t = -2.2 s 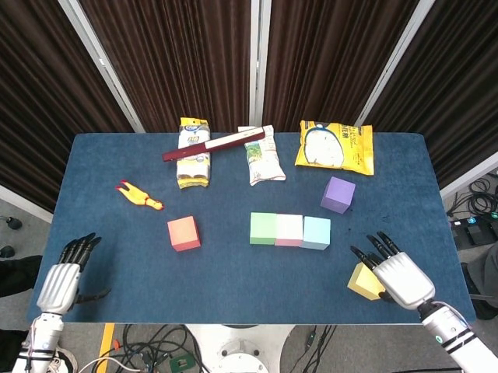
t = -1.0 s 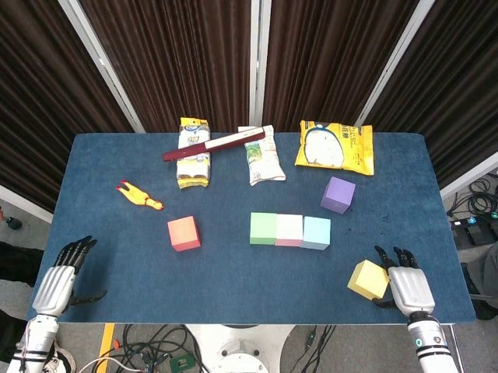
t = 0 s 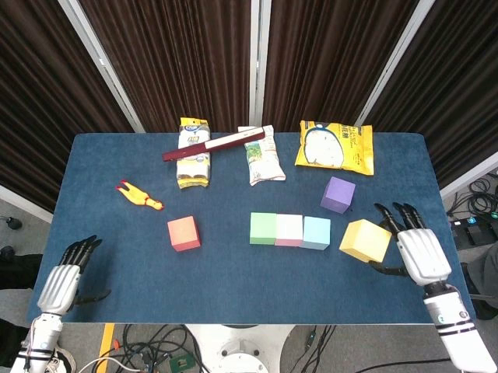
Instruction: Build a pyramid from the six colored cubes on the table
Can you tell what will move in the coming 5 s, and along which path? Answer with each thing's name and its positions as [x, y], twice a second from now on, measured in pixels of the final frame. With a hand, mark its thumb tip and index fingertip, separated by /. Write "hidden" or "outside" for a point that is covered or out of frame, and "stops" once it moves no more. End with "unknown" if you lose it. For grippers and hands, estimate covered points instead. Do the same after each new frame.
yellow cube: [365, 241] [327, 218] [309, 211] [304, 220] stops
right robot hand: [369, 262]/[374, 204] [334, 236]/[325, 181] [317, 226]/[301, 174] [313, 234]/[295, 185] [313, 235]/[294, 187] [312, 236]/[294, 187] [313, 236]/[294, 188] [314, 237]/[295, 189] [315, 238]/[294, 190] [309, 237]/[289, 189] [304, 236]/[286, 185]

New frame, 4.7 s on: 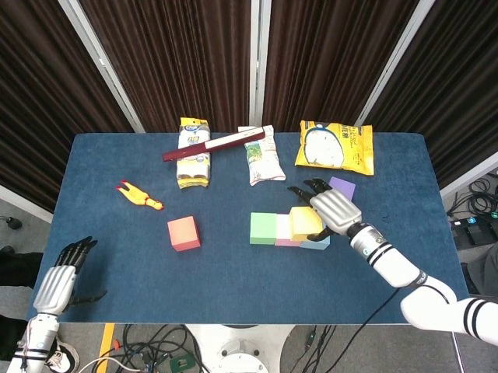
red cube: [184, 234] [184, 234] [184, 234] [184, 234] [184, 234] [184, 234] [184, 234] [184, 234] [184, 234] [184, 234] [196, 228]
left robot hand: [107, 291]/[97, 241] [106, 291]/[97, 241] [106, 292]/[97, 242] [106, 292]/[97, 242] [111, 291]/[103, 240] [131, 280]/[124, 229] [159, 264]/[153, 212] [182, 254]/[175, 204] [187, 249]/[176, 203] [189, 246]/[177, 202] [200, 240]/[192, 194]
right robot hand: [307, 237]/[287, 188] [303, 235]/[285, 183] [303, 235]/[286, 184] [305, 236]/[287, 186] [312, 239]/[297, 186] [344, 238]/[342, 180] [382, 234]/[394, 173] [384, 233]/[398, 172] [389, 232]/[403, 173] [394, 232]/[411, 174] [396, 230]/[415, 170]

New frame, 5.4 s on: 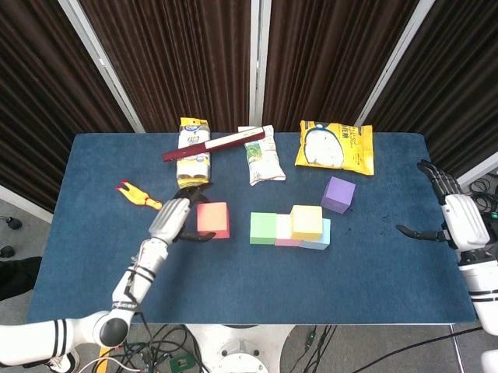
red cube: [213, 220] [247, 214] [261, 219] [270, 220] [275, 221] stops
left robot hand: [216, 233]/[212, 183] [251, 226]/[244, 177] [264, 232]/[259, 183] [273, 232]/[270, 184] [277, 233]/[275, 185] [278, 234]/[276, 186] [279, 233]/[277, 186] [279, 233]/[277, 186] [278, 236]/[277, 186] [276, 239]/[276, 188] [237, 240]/[234, 186]
right robot hand: [396, 226]/[417, 164] [398, 221]/[420, 158] [398, 220]/[421, 156] [404, 221]/[429, 159] [408, 223]/[432, 161] [408, 223]/[432, 163] [410, 224]/[435, 163] [412, 225]/[437, 164] [416, 225]/[441, 165] [416, 225]/[443, 164] [416, 226]/[440, 167]

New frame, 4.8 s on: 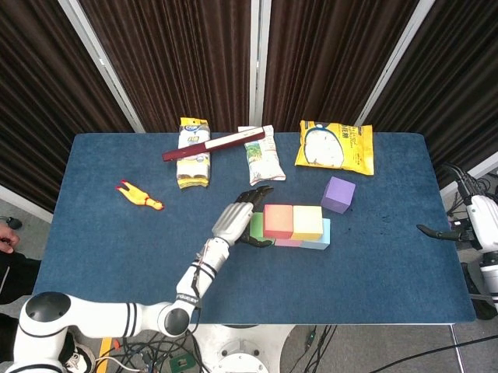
purple cube: [338, 195] [338, 195] [338, 195] [338, 195] [339, 193] [347, 178] [320, 186] [299, 207] [298, 210] stops
left robot hand: [272, 242]/[274, 188] [183, 237]/[175, 183] [149, 242]/[137, 186] [124, 246]/[110, 190] [122, 246]/[108, 192] [124, 246]/[109, 191] [122, 248]/[107, 193] stops
right robot hand: [416, 225]/[443, 164] [416, 227]/[435, 172] [378, 213]/[388, 162] [344, 205]/[350, 158] [338, 201]/[347, 155] [347, 189]/[358, 135] [323, 200]/[316, 136] [303, 220]/[286, 161] [301, 223]/[284, 165] stops

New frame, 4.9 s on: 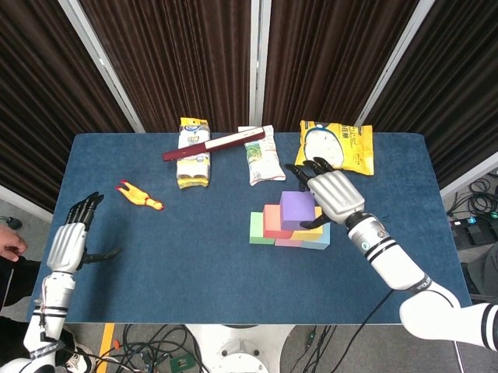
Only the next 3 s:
right robot hand: [300, 224]/[285, 165] [299, 225]/[285, 166] [297, 225]/[285, 166] [296, 225]/[282, 167] [297, 228]/[282, 172] [298, 228]/[282, 171] [328, 235]/[317, 173]

